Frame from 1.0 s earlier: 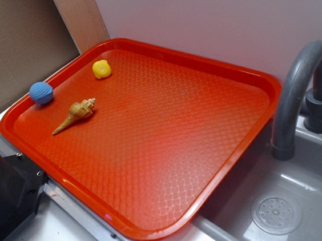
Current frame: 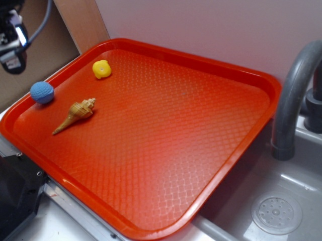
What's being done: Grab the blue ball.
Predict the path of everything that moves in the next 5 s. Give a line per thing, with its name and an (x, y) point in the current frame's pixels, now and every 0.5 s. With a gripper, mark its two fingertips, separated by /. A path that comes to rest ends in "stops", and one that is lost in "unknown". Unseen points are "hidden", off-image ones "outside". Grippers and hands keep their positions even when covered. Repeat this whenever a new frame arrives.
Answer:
blue ball: (42, 93) (42, 93) (42, 93) (42, 93) (42, 93) (42, 93) (44, 92) (46, 92) (42, 91) (29, 91) (15, 83)
robot's right gripper: (33, 48)/(31, 66) (34, 76)/(26, 98) (34, 76)/(26, 98) (37, 71)/(28, 95) (39, 73)/(31, 97) (50, 85)/(41, 108) (57, 87)/(51, 109) (58, 93)/(56, 104) (55, 92)/(54, 99) (38, 87)/(36, 94) (22, 74)/(20, 81)

